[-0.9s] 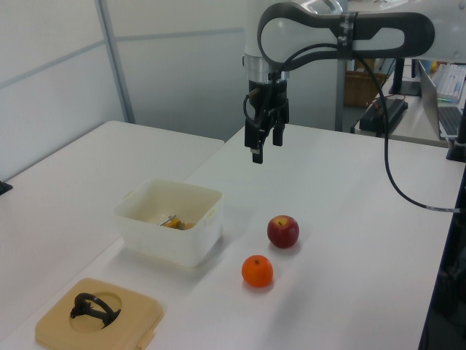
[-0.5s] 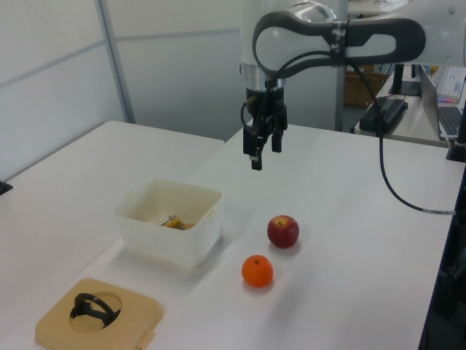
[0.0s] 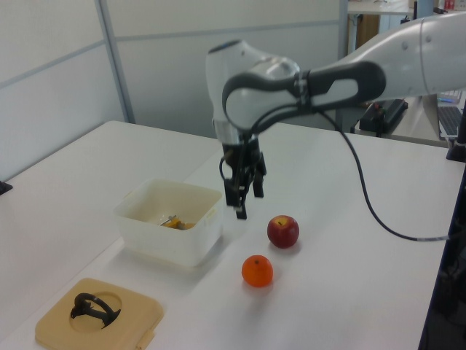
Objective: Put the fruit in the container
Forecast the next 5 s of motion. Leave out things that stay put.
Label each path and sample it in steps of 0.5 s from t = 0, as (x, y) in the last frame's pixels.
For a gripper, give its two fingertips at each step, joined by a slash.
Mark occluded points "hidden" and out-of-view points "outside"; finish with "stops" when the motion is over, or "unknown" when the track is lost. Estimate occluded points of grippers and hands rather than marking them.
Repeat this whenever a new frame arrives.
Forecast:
orange: (257, 271) (257, 271) (257, 271) (258, 271) (230, 206) (188, 201) (175, 214) (174, 218) stops
red apple: (283, 232) (283, 232) (283, 232) (283, 232) (283, 232) (283, 232) (283, 232) (283, 232) (284, 231) (288, 227) (254, 189)
gripper: (259, 198)/(243, 218) (261, 232)/(248, 255) (259, 250)/(248, 275) (261, 258)/(254, 280) (236, 196)/(225, 216) (197, 190)/(182, 207) (212, 189)/(190, 208) (259, 189)/(251, 212) (278, 216)/(274, 240) (291, 214)/(287, 237) (267, 180)/(260, 202)

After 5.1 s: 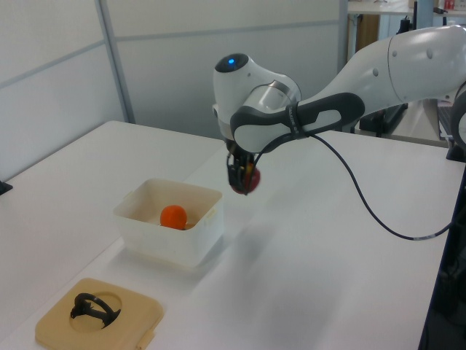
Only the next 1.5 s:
red apple: (245, 179) (189, 182) (198, 207) (202, 217)
gripper: (253, 169)/(243, 190) (201, 173)/(181, 189) (200, 188)/(175, 203) (244, 161)/(222, 180)

